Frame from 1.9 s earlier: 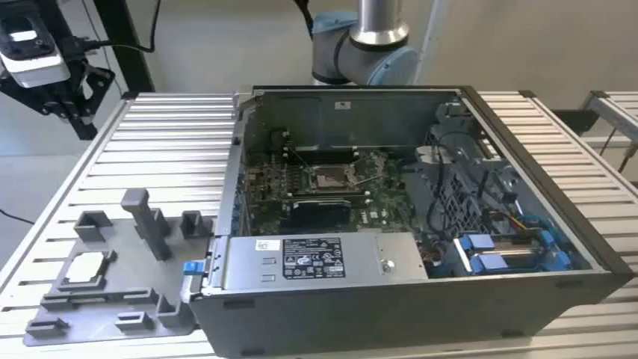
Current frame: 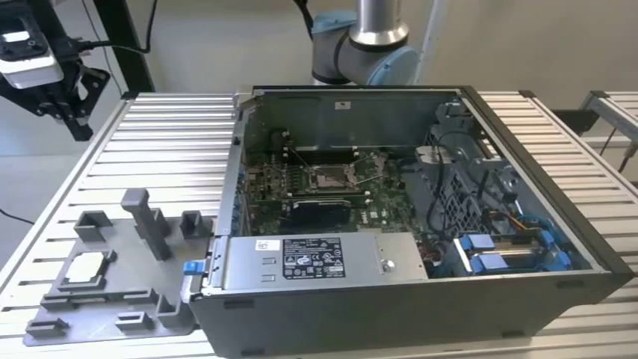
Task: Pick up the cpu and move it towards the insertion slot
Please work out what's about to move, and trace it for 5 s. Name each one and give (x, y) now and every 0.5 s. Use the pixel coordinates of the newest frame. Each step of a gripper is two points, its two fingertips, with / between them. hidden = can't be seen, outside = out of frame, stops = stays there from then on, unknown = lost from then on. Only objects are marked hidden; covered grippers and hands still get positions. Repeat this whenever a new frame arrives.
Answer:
black two-finger gripper: (81, 139)/(89, 137) (74, 143)/(82, 141) (70, 145)/(78, 143) (67, 148)/(76, 146) (64, 149)/(73, 147) (60, 152)/(69, 150) (56, 158)/(65, 156) (52, 164)/(61, 162) (44, 174)/(53, 172) (39, 177)/(48, 175) (37, 178)/(46, 177)

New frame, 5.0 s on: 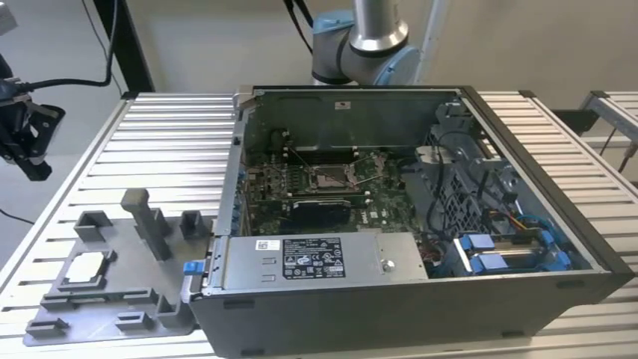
black two-finger gripper: (37, 178)/(46, 177) (29, 178)/(50, 176) (21, 177)/(55, 175) (16, 177)/(58, 175) (14, 177)/(59, 175) (10, 177)/(61, 175) (15, 181)/(64, 179) (19, 185)/(67, 184) (23, 190)/(70, 189) (26, 194)/(72, 193) (29, 199)/(75, 197)

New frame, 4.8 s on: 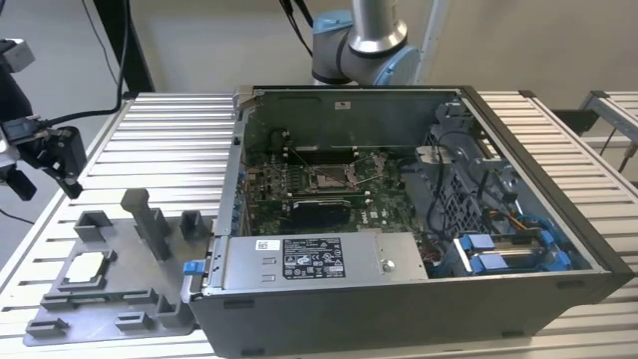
black two-finger gripper: (28, 196)/(74, 195) (31, 202)/(76, 200) (34, 208)/(78, 207) (35, 216)/(80, 214) (37, 223)/(82, 221) (39, 228)/(83, 227) (43, 233)/(86, 232) (46, 237)/(89, 236) (49, 241)/(91, 240) (52, 245)/(94, 243) (55, 249)/(97, 247)

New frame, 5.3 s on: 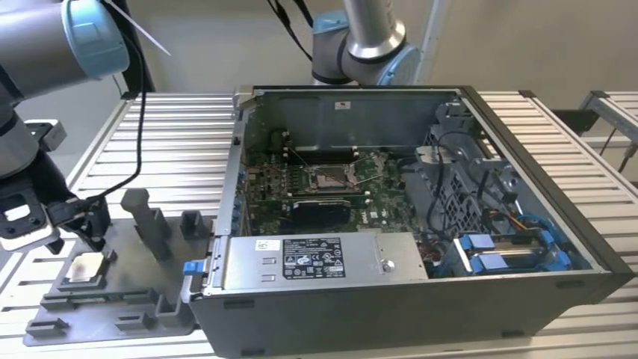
square silver CPU: (86, 266) (86, 266) (86, 266) (86, 266) (86, 266) (86, 266) (86, 266) (85, 266) (85, 266) (80, 261) (73, 255)
black two-finger gripper: (56, 250)/(98, 248) (57, 257)/(99, 255) (59, 262)/(101, 260) (61, 265)/(103, 263) (62, 267)/(104, 265) (63, 268)/(104, 266) (63, 268)/(104, 266) (64, 268)/(103, 266) (68, 268)/(102, 266) (62, 263)/(97, 261) (55, 257)/(91, 254)

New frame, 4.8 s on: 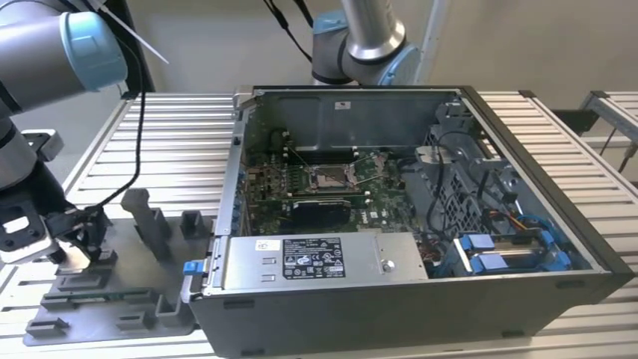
square silver CPU: (77, 258) (67, 249) (58, 240) (50, 231) (40, 223) (30, 212) (19, 198) (13, 190) (9, 182) (5, 175) (3, 169)
black two-finger gripper: (59, 260)/(95, 257) (50, 251)/(87, 248) (42, 242)/(79, 239) (33, 232)/(71, 229) (23, 223)/(64, 220) (13, 211)/(55, 209) (2, 196)/(45, 195) (0, 188)/(40, 187) (0, 181)/(36, 179) (0, 173)/(33, 172) (0, 167)/(32, 166)

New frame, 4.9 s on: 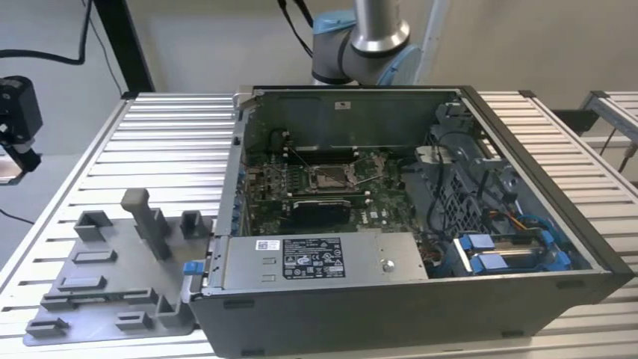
square silver CPU: (1, 170) (11, 169) (22, 168) (34, 167) (46, 166) (58, 165) (72, 164) (87, 163) (103, 162) (119, 161) (132, 161)
black two-finger gripper: (0, 168)/(30, 167) (0, 167)/(39, 166) (5, 166)/(50, 165) (16, 165)/(62, 164) (28, 165)/(74, 163) (40, 164)/(86, 162) (53, 163)/(99, 161) (68, 163)/(113, 160) (84, 163)/(128, 160) (100, 162)/(143, 159) (113, 162)/(155, 159)

